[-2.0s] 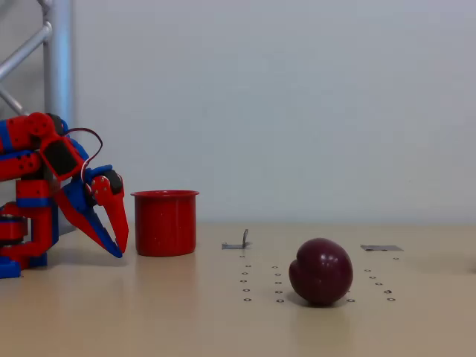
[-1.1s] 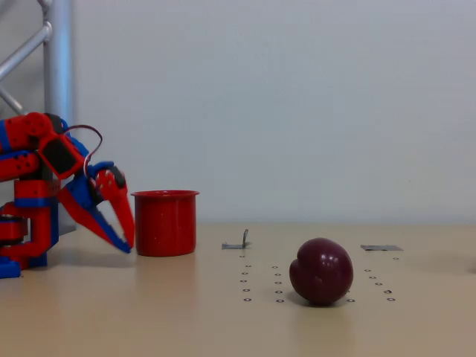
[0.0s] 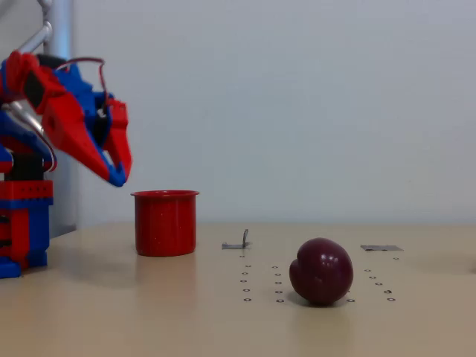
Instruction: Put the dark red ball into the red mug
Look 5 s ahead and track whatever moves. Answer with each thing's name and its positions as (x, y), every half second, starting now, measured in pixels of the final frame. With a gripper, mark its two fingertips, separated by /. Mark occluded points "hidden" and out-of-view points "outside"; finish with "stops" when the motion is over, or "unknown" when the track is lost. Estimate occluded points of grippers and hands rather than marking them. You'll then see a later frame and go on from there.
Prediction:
gripper: (127, 187)/(127, 187) (152, 142)/(152, 142) (188, 168)/(191, 169) (229, 204)/(236, 208) (245, 195)/(265, 195) (286, 218)/(302, 215) (310, 236)/(321, 233) (321, 258)/(331, 253) (320, 275)/(331, 268) (329, 279)/(338, 272) (337, 287)/(340, 277)

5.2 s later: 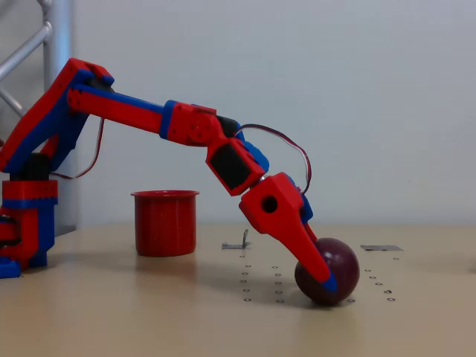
dark red ball: (327, 271) (324, 270) (318, 242) (292, 168) (236, 127) (178, 122) (155, 144) hidden hidden hidden hidden
gripper: (336, 288)/(339, 279) (332, 294)/(334, 285) (320, 284)/(328, 271) (294, 187)/(308, 179) (233, 119)/(249, 111) (170, 141)/(186, 133) (146, 166)/(163, 159) (154, 191)/(168, 182) (172, 187)/(185, 174) (196, 163)/(196, 163) (206, 152)/(206, 152)

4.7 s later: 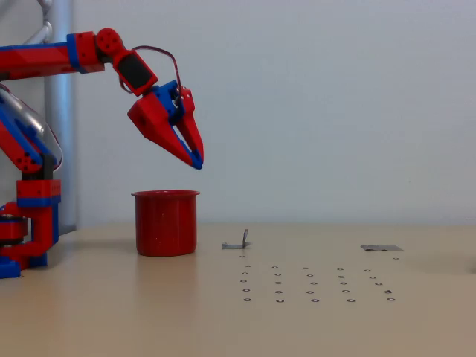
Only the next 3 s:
gripper: (205, 167)/(205, 167) (191, 160)/(191, 160) (138, 215)/(138, 215) (120, 250)/(120, 250) (115, 264)/(115, 264) stops

